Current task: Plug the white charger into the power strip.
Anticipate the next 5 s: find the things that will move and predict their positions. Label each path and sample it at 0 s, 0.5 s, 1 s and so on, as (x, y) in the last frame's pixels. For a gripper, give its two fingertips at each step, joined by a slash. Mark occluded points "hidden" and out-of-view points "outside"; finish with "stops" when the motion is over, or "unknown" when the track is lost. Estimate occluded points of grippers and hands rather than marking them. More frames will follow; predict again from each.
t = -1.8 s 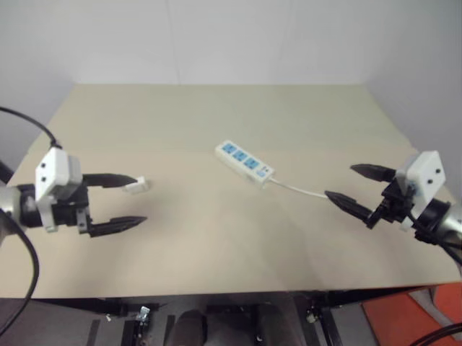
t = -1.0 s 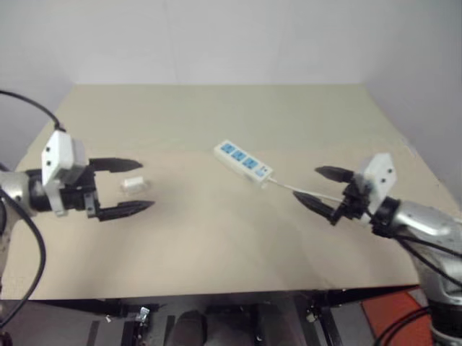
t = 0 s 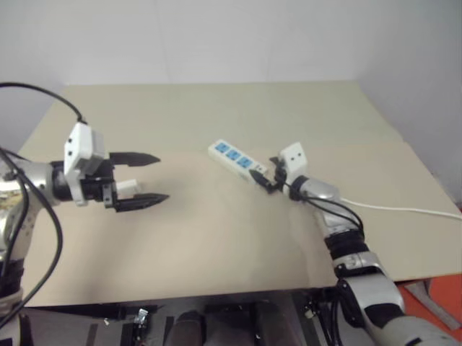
white power strip with blue sockets: (238, 162) (238, 162) (238, 162) (238, 163) (238, 163) (232, 163) (231, 162) (224, 196) (218, 212) stops
left gripper: (161, 159)/(170, 196) (160, 163)/(169, 199) (157, 162)/(167, 199) (157, 165)/(166, 201) (157, 165)/(166, 201) (153, 164)/(162, 200) (150, 164)/(159, 200) (151, 159)/(159, 196) (137, 139)/(142, 175) (126, 147)/(129, 177) (121, 166)/(123, 191)
right gripper: (269, 159)/(249, 169) (261, 159)/(241, 172) (258, 159)/(239, 174) (264, 156)/(243, 169) (263, 161)/(244, 172) (257, 165)/(238, 177) (255, 166)/(238, 179) (253, 192)/(241, 214) (249, 203)/(240, 229) stops

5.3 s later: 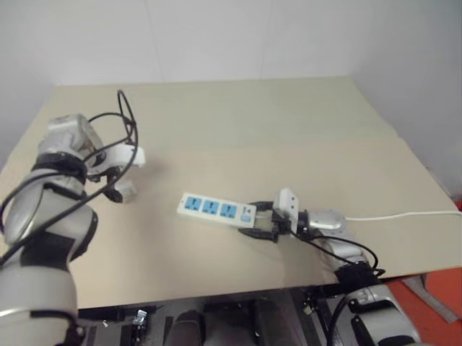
white power strip with blue sockets: (217, 210) (217, 210) (217, 212) (213, 216) (216, 220) stops
white charger: (123, 190) (126, 190) (130, 185) (187, 126) (212, 154) (224, 181) (229, 205) (232, 214) stops
left gripper: (120, 178)/(121, 202) (129, 181)/(132, 203) (133, 180)/(138, 191) (196, 120)/(199, 132) (221, 144)/(224, 159) (233, 171)/(235, 184) (235, 196)/(239, 209) (239, 206)/(241, 219) stops

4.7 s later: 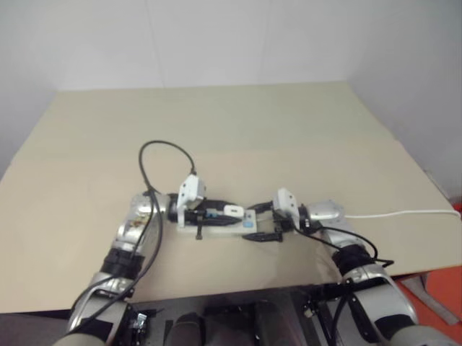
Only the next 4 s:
left gripper: (240, 207)/(243, 221) (239, 208)/(242, 221) (235, 210)/(238, 223) (232, 211)/(235, 224) (228, 210)/(230, 226) (217, 207)/(217, 232) (195, 193)/(193, 223) (160, 185)/(158, 218) (147, 186)/(145, 219)
right gripper: (245, 208)/(241, 236) (245, 208)/(241, 236) (244, 209)/(239, 237) (243, 209)/(238, 238) (243, 209)/(239, 238) (244, 210)/(240, 239) (259, 207)/(257, 237) (300, 200)/(297, 231) (322, 195)/(316, 227)

